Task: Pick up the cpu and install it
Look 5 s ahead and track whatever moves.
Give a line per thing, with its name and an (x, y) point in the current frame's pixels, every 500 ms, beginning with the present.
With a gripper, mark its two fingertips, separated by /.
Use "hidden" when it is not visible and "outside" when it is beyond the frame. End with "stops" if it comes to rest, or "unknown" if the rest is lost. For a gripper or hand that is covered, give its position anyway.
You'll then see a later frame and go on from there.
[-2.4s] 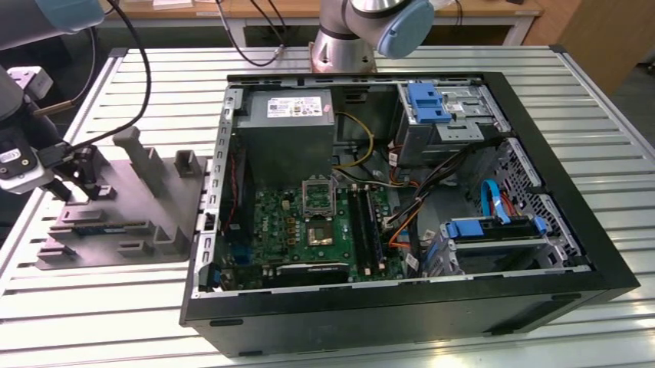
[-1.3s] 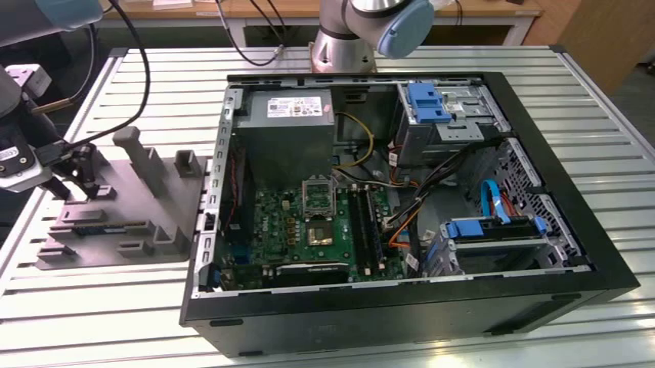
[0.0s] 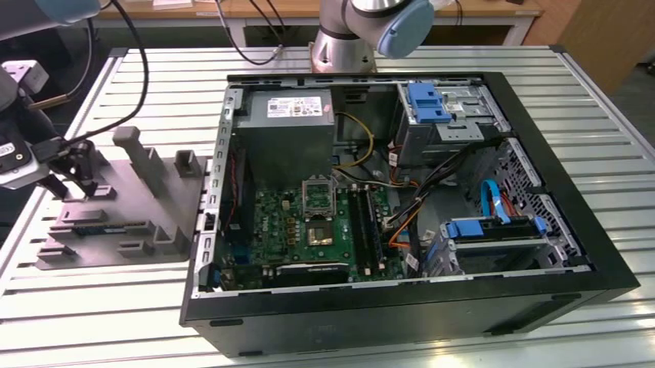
silver square CPU chip: (75, 193) (74, 192) (73, 191) (72, 190) (70, 189) (69, 188) (69, 186) (67, 185) (65, 183) (63, 181) (61, 179)
gripper: (96, 197)/(72, 199) (95, 196)/(71, 198) (94, 195)/(69, 197) (93, 194)/(68, 196) (92, 193)/(67, 195) (92, 192)/(67, 194) (91, 191)/(66, 193) (89, 189)/(64, 191) (87, 188)/(62, 190) (85, 186)/(60, 188) (83, 183)/(57, 186)

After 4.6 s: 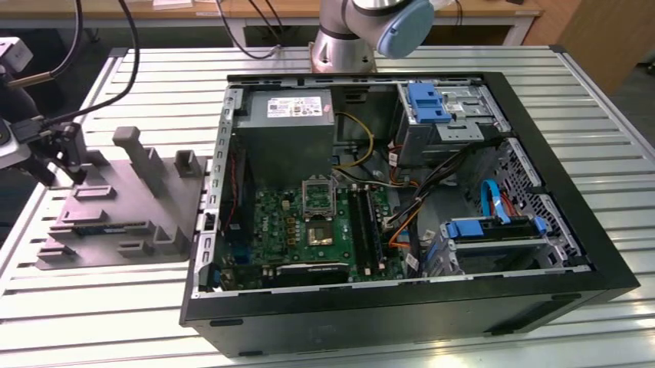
silver square CPU chip: (62, 181) (61, 179) (60, 177) (59, 177) (59, 176) (58, 175) (57, 175) stops
gripper: (85, 185)/(59, 187) (83, 183)/(57, 185) (82, 182)/(56, 184) (81, 181)/(55, 183) (80, 180)/(54, 183) (80, 180)/(53, 182) (79, 179)/(53, 181) stops

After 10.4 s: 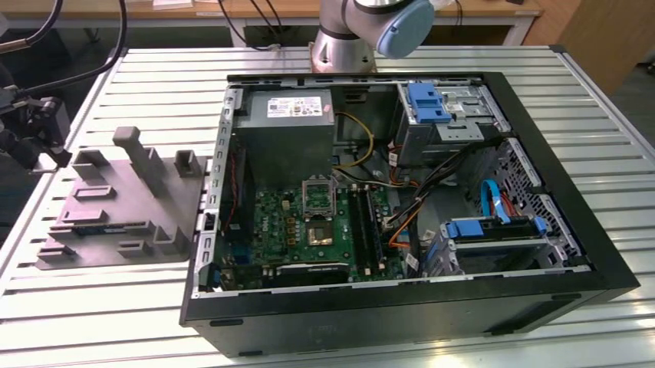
silver square CPU chip: (45, 164) (44, 163) (44, 162) (43, 162) (43, 161) (43, 160) (41, 159) (38, 157) (36, 155) (33, 153) (31, 150)
gripper: (69, 169)/(42, 171) (69, 168)/(41, 170) (69, 168)/(41, 170) (68, 167)/(40, 169) (67, 167)/(39, 169) (67, 166)/(39, 168) (65, 165)/(37, 167) (63, 162)/(35, 165) (61, 160)/(32, 162) (59, 158)/(30, 160) (57, 156)/(28, 158)

